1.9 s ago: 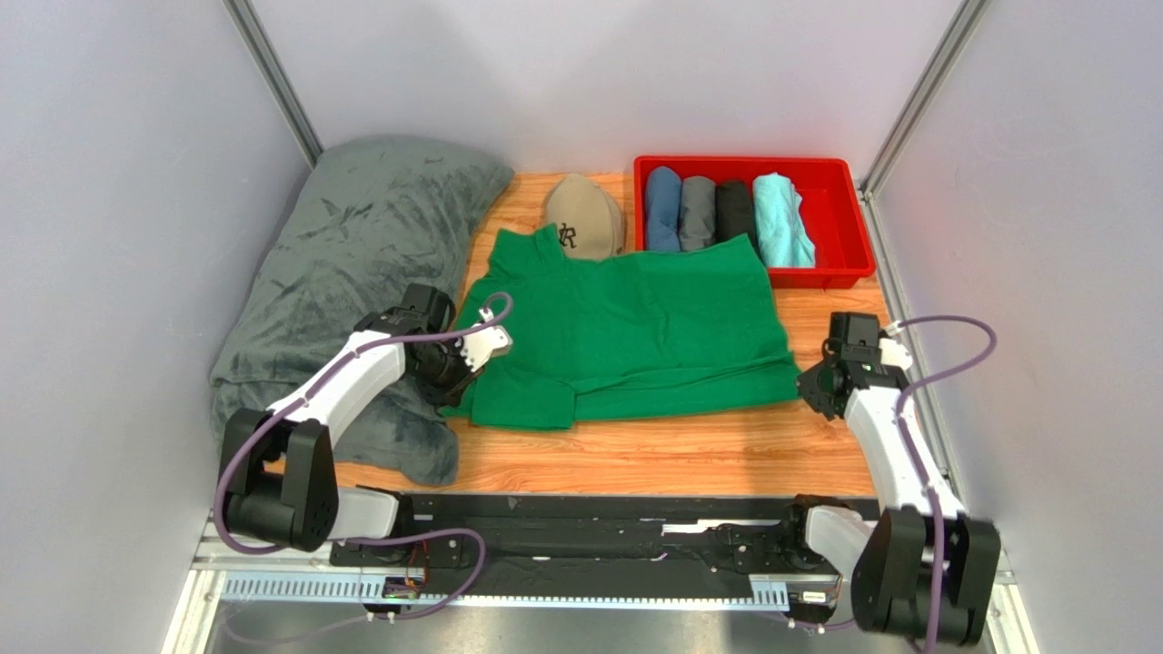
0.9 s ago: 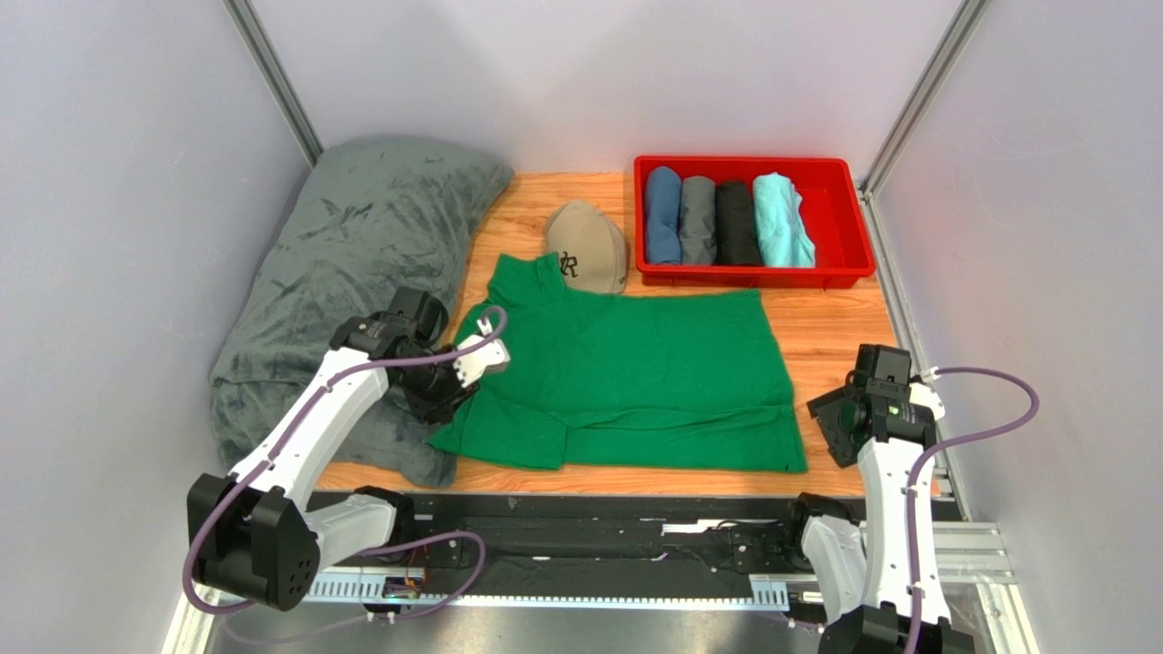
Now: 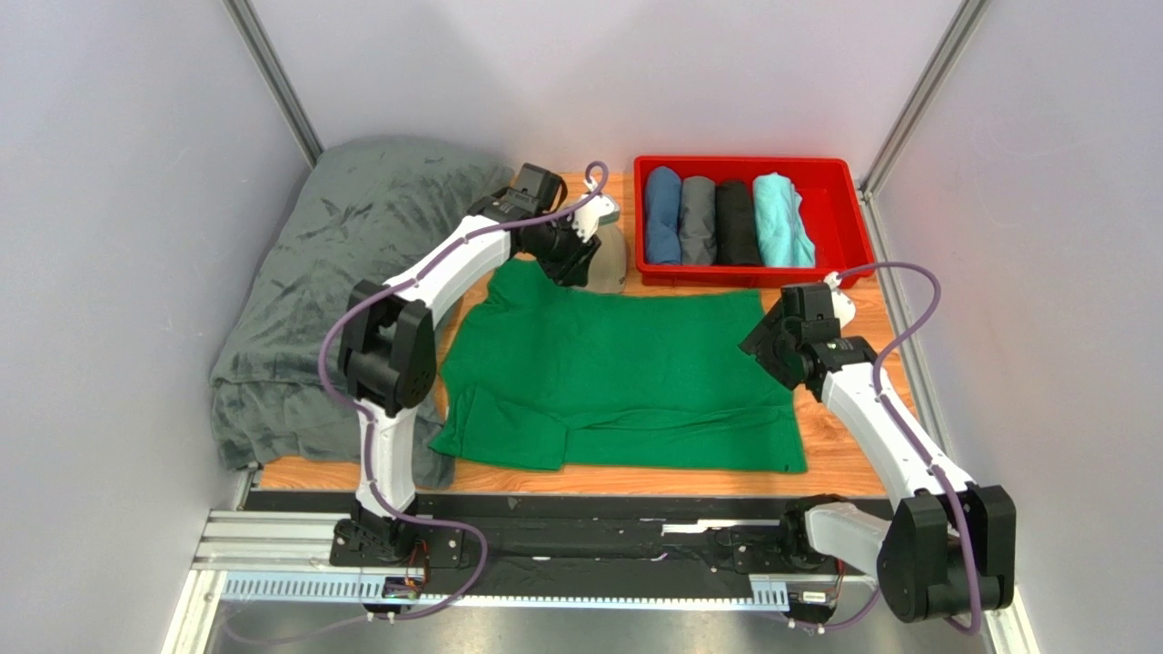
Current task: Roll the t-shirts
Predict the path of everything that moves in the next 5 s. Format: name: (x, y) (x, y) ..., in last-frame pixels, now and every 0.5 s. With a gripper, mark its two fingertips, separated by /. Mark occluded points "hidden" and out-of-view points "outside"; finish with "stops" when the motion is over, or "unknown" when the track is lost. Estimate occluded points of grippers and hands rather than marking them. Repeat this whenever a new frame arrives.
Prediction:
tan baseball cap: (587, 247) (582, 245) (544, 224) stops
robot's left gripper: (581, 275)/(587, 284) (599, 257)/(606, 266) (575, 202)/(594, 224) (557, 218)/(573, 238) (541, 232)/(557, 246) (537, 244)/(554, 253) (536, 252)/(553, 261) (511, 269)/(530, 280) (453, 367)/(465, 381) (451, 413)/(460, 427) (450, 415)/(459, 430)
robot's right gripper: (745, 347)/(768, 366) (747, 344)/(773, 362) (747, 343)/(774, 360) (744, 332)/(770, 348) (744, 327)/(770, 342) (745, 326)/(770, 342) (746, 326)/(772, 342) (740, 332)/(767, 347) (633, 417)/(662, 423) (546, 439)/(571, 443) (537, 449)/(560, 453)

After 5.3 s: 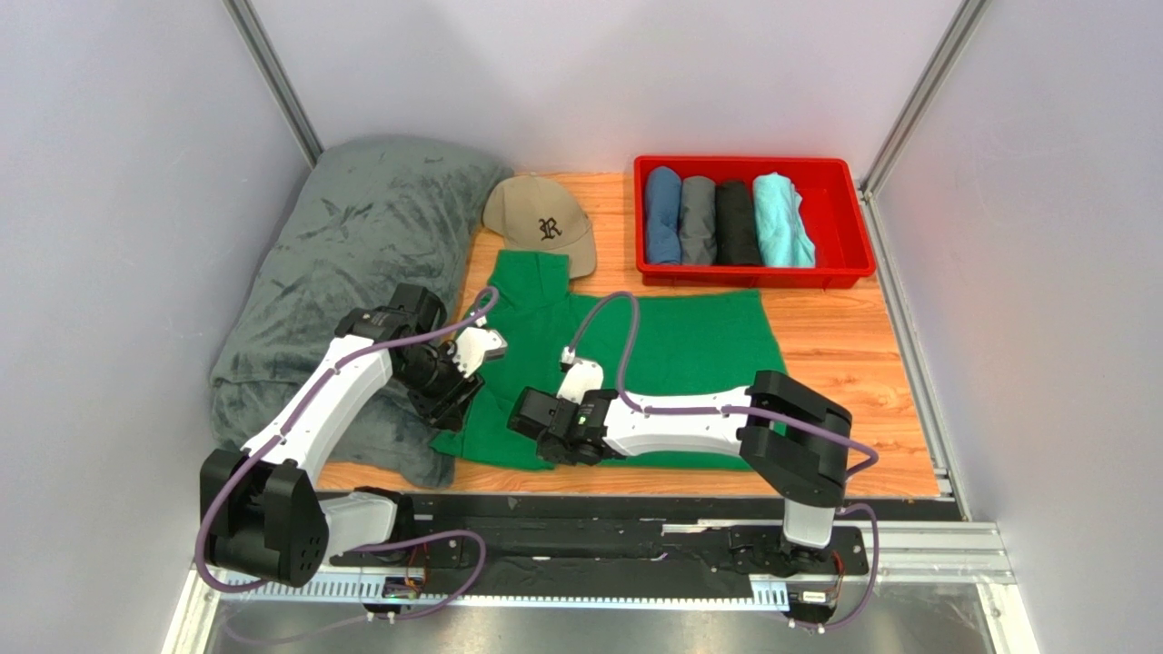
robot's left gripper: (450, 415)/(459, 429) (457, 408)/(466, 422) (473, 403)/(483, 421) (487, 408)/(497, 426) (484, 409)/(493, 427) (490, 412)/(497, 434) (498, 409)/(504, 431) (500, 415)/(504, 428) (506, 392)/(506, 392) (520, 358)/(520, 358) (514, 353)/(514, 353)
robot's right gripper: (552, 448)/(552, 448) (549, 398)/(549, 398) (556, 383)/(556, 383) (551, 380)/(551, 380) (552, 384)/(564, 390) (553, 380)/(561, 385) (556, 384)/(556, 384) (556, 384)/(556, 384) (556, 382)/(558, 383) (560, 371)/(569, 376) (567, 386)/(578, 390)

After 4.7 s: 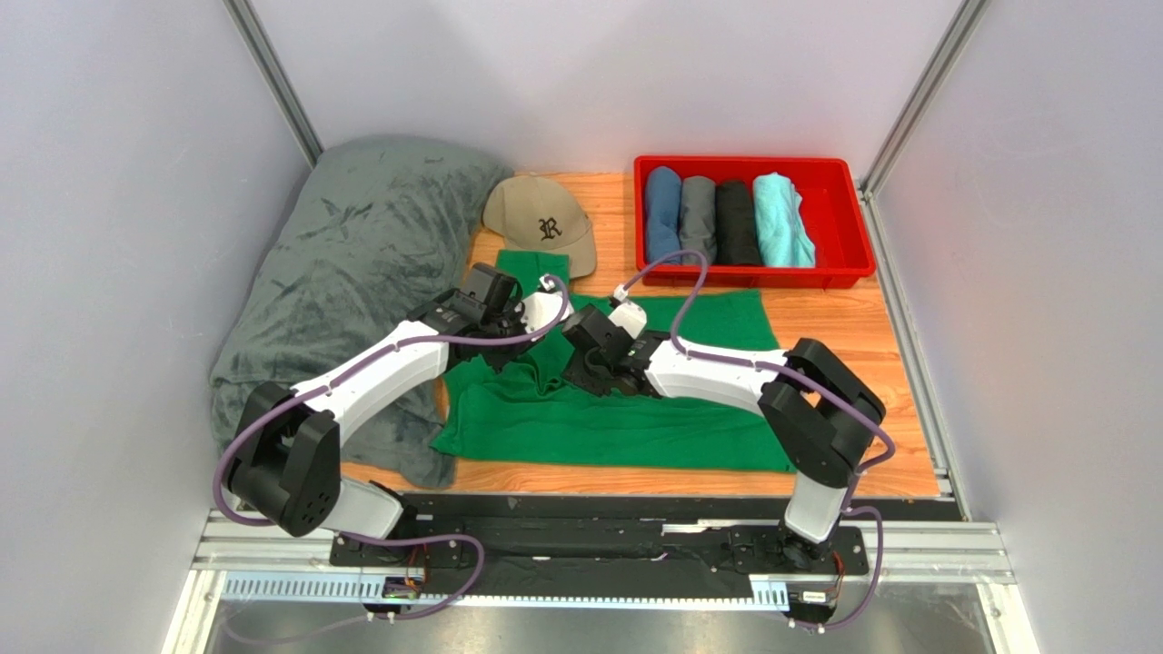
robot's left gripper: (516, 353)/(516, 353) (516, 353)/(516, 353) (517, 352)/(517, 352) (517, 351)/(517, 351) (516, 350)/(516, 350) (516, 336)/(516, 336) (503, 314)/(517, 330) (515, 246)/(531, 261) (535, 243)/(550, 257) (540, 251)/(556, 262) (553, 256)/(553, 256)
robot's right gripper: (564, 375)/(574, 380) (559, 384)/(571, 387) (549, 373)/(561, 376) (553, 377)/(563, 379) (566, 378)/(566, 378) (570, 358)/(570, 358) (578, 344)/(597, 348) (646, 313)/(664, 320) (677, 315)/(694, 322) (685, 326)/(701, 333) (701, 321)/(717, 329)

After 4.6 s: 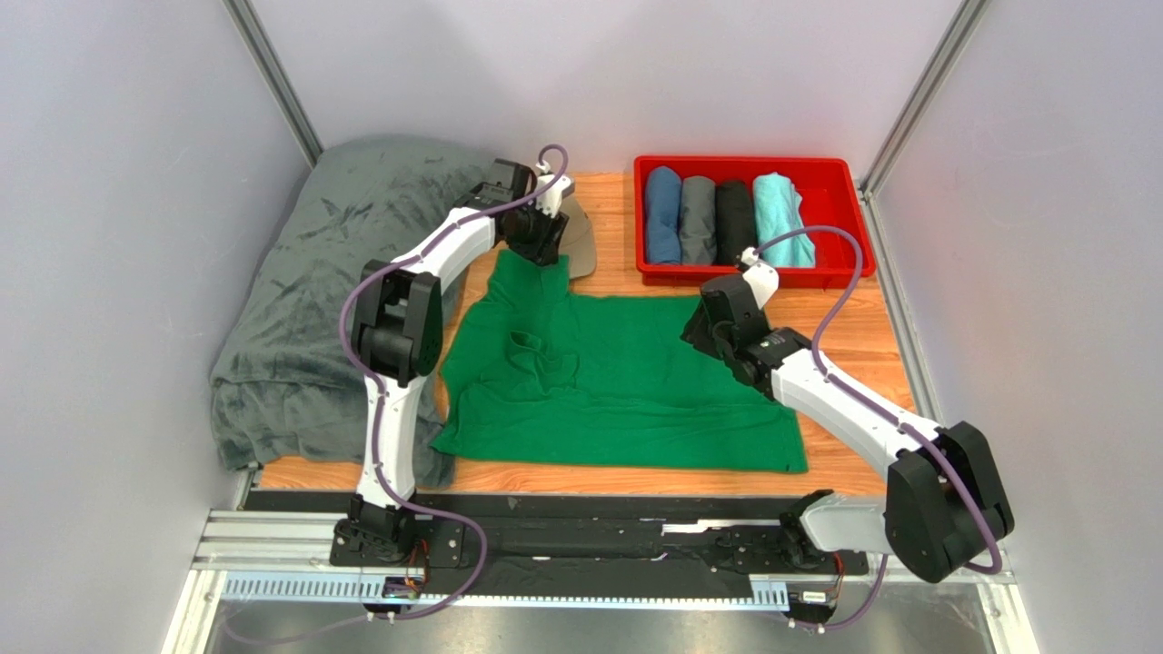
robot's left gripper: (543, 252)/(558, 262) (553, 257)/(553, 257) (550, 259)/(550, 259) (542, 234)/(561, 247) (561, 254)/(579, 270) (566, 263)/(571, 267) stops
robot's right gripper: (689, 326)/(705, 334) (710, 318)/(725, 327) (740, 321)/(752, 331) (736, 320)/(748, 330) (738, 315)/(750, 325) (744, 314)/(756, 324) (755, 297)/(765, 307) (759, 292)/(769, 302) (756, 290)/(765, 300) (755, 286)/(763, 295) (758, 291)/(758, 291)

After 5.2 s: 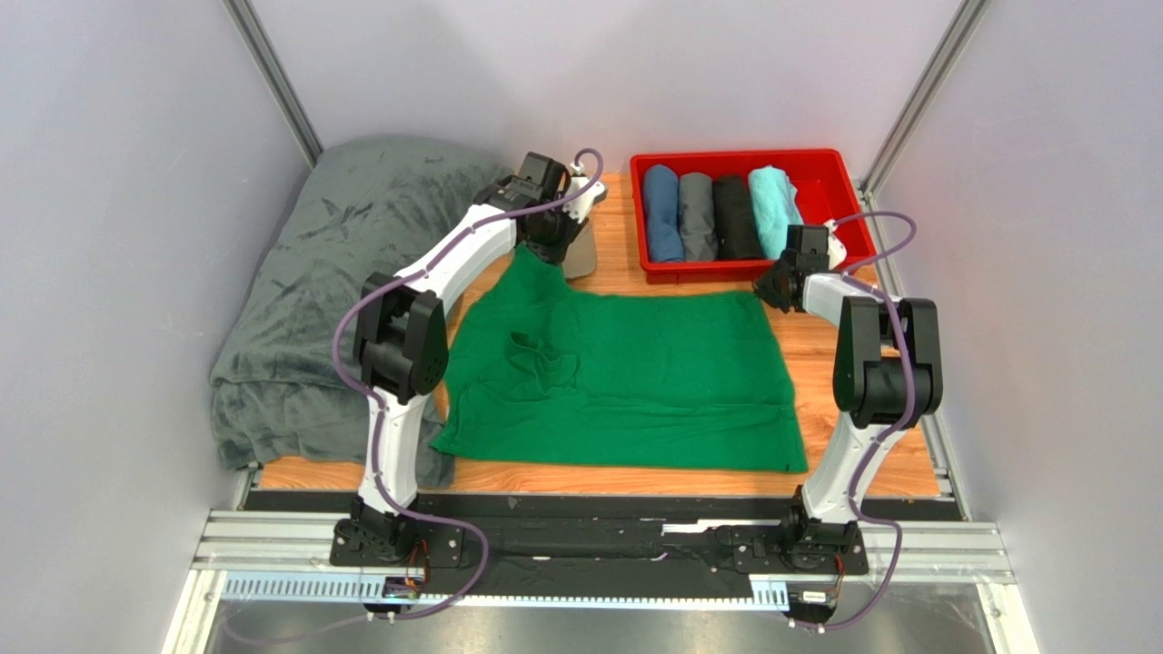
green t-shirt: (614, 374) (616, 376) (616, 386) (616, 398) stops
robot's left gripper: (564, 260)/(564, 260) (550, 274)/(550, 274) (536, 303)/(536, 303) (533, 339)/(533, 339) (534, 364)/(534, 364) (532, 373)/(535, 380) (526, 295)/(541, 318) (558, 314)/(570, 333) (569, 325)/(580, 343) (572, 335)/(579, 347) (577, 342)/(577, 342)
robot's right gripper: (760, 290)/(760, 290) (767, 291)/(767, 291) (775, 319)/(775, 319) (782, 357)/(782, 357) (782, 382)/(782, 382) (787, 381)/(787, 382) (753, 370)/(769, 384) (724, 357)/(740, 369) stops

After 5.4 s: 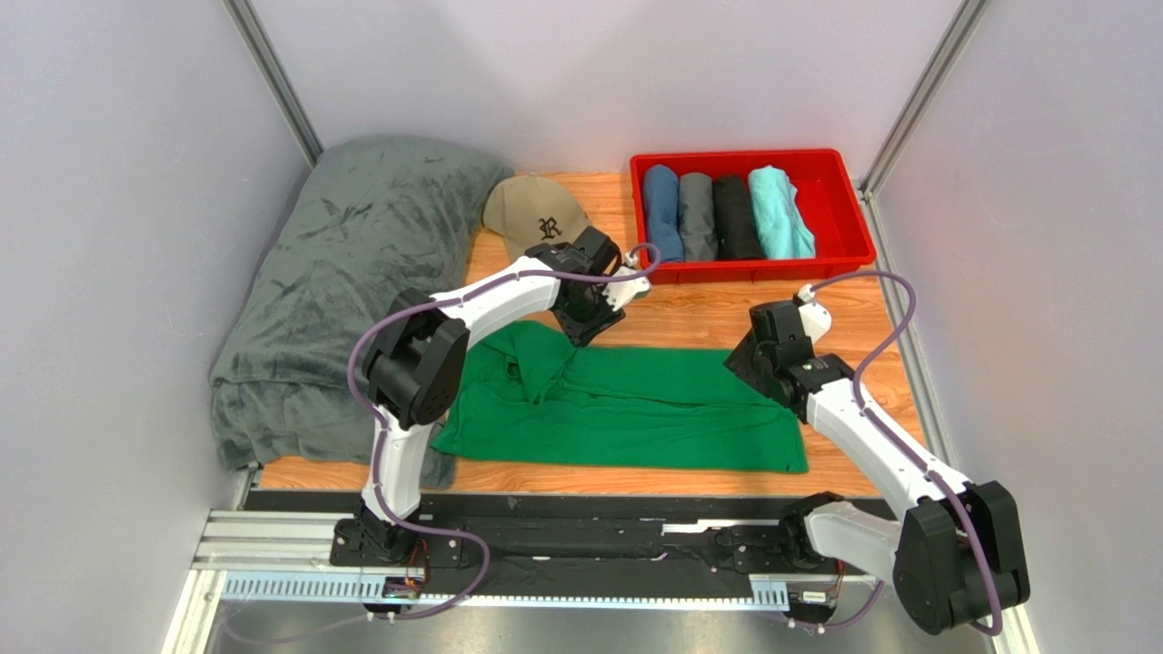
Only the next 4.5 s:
robot's left gripper: (578, 332)/(586, 346) (579, 337)/(585, 347) (580, 340)/(580, 340) (570, 333)/(570, 333) (523, 348)/(523, 348) (563, 330)/(572, 347) (574, 338)/(584, 356) (577, 335)/(582, 344) stops

